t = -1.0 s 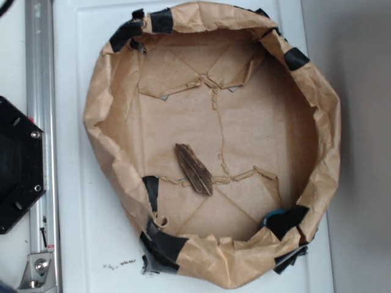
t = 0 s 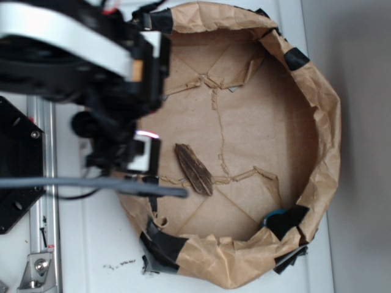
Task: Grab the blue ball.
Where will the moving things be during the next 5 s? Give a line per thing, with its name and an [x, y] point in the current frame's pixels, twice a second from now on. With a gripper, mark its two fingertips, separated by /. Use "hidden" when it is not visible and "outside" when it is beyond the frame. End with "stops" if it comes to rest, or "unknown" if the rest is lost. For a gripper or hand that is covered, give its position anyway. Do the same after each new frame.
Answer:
brown paper bag with black tape: [213, 144] [213, 144] [216, 143] [220, 144] [222, 146] [220, 146] stops
black robot gripper: [158, 56]/[148, 153] [230, 102]/[209, 170] [272, 170]/[230, 241] [287, 176]/[243, 244] [302, 186]/[261, 244] [283, 179]/[254, 232] [243, 110]/[225, 171] [248, 113]/[223, 175] [280, 165]/[237, 233] [283, 175]/[245, 236] [272, 177]/[243, 229]

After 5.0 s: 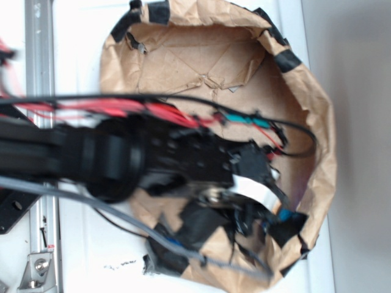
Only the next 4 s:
blue ball: [277, 222] [277, 224] [277, 225] [278, 231] [282, 251] [285, 261] [267, 217] [242, 162] [218, 107]
brown paper bag with black tape: [217, 146] [217, 146] [217, 146] [219, 149] [224, 167] [225, 173] [223, 172] [221, 171] [218, 170]
white plastic tray: [188, 146] [188, 146] [188, 146] [189, 150] [190, 165] [191, 170] stops
black robot gripper: [272, 177]/[243, 229] [278, 172]/[242, 229] [284, 166]/[241, 229] [291, 168]/[242, 233] [302, 202]/[256, 254] [302, 219]/[265, 260] [277, 182]/[248, 220] [248, 135]/[226, 170] [219, 89]/[203, 121]

